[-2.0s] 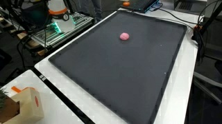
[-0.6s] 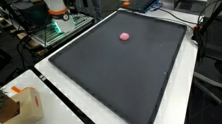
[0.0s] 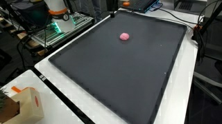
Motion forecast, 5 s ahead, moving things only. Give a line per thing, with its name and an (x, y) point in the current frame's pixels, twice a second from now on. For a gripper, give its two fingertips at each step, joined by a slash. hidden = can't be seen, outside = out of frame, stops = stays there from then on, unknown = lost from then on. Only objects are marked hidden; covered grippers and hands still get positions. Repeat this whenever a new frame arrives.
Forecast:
gripper: (113, 18)/(116, 11) (127, 22)/(130, 15) (131, 27)/(135, 20) (136, 29)/(136, 22) (138, 28)/(134, 21) (136, 27)/(129, 21) (132, 28)/(125, 22) (129, 28)/(121, 22) (130, 28)/(123, 22) (132, 31)/(125, 25) (135, 35)/(131, 28)

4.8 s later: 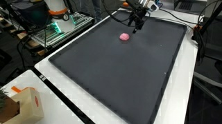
gripper: (134, 33)/(129, 27) (136, 40)/(135, 32) (133, 45)/(137, 37) (122, 44)/(131, 38) (113, 41)/(126, 37) (107, 40)/(120, 38) (105, 39)/(119, 38) (107, 37)/(121, 36) (112, 31)/(126, 28) (120, 23)/(130, 17) (124, 17)/(132, 10)

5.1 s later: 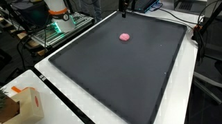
gripper: (124, 17)/(132, 10) (124, 20)/(131, 13) (122, 28)/(129, 21) (121, 34)/(128, 28) (121, 37)/(128, 32) (123, 38)/(127, 35) (125, 37)/(126, 36) (125, 37)/(125, 37) (125, 37)/(126, 36) (124, 34)/(131, 29) (123, 29)/(133, 22)

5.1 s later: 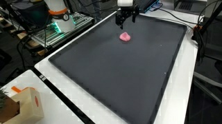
gripper: (122, 29)/(133, 23) (112, 32)/(125, 29) (104, 36)/(117, 35) (103, 37)/(116, 37) (103, 37)/(115, 38) (104, 39)/(116, 40) (109, 41)/(122, 41) (116, 43)/(129, 41) (124, 41)/(135, 36) (132, 37)/(139, 30) (136, 33)/(137, 26)

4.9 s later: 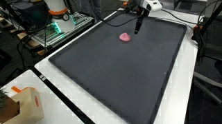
gripper: (136, 34)/(138, 27) (136, 30)/(134, 24) (134, 28)/(128, 23) (133, 28)/(124, 24) (128, 28)/(119, 24) (128, 28)/(119, 24) (129, 28)/(120, 24) (132, 30)/(124, 26) (136, 33)/(130, 27) (134, 38)/(133, 31) (129, 43)/(133, 35)

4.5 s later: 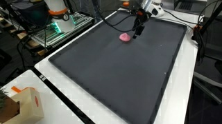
gripper: (134, 38)/(133, 31) (129, 43)/(133, 35) (122, 45)/(131, 38) (116, 43)/(129, 39) (115, 41)/(128, 39) (112, 39)/(125, 38) (113, 38)/(126, 37) (116, 32)/(130, 31) (118, 26)/(133, 25) (117, 26)/(131, 27) (117, 33)/(129, 34)

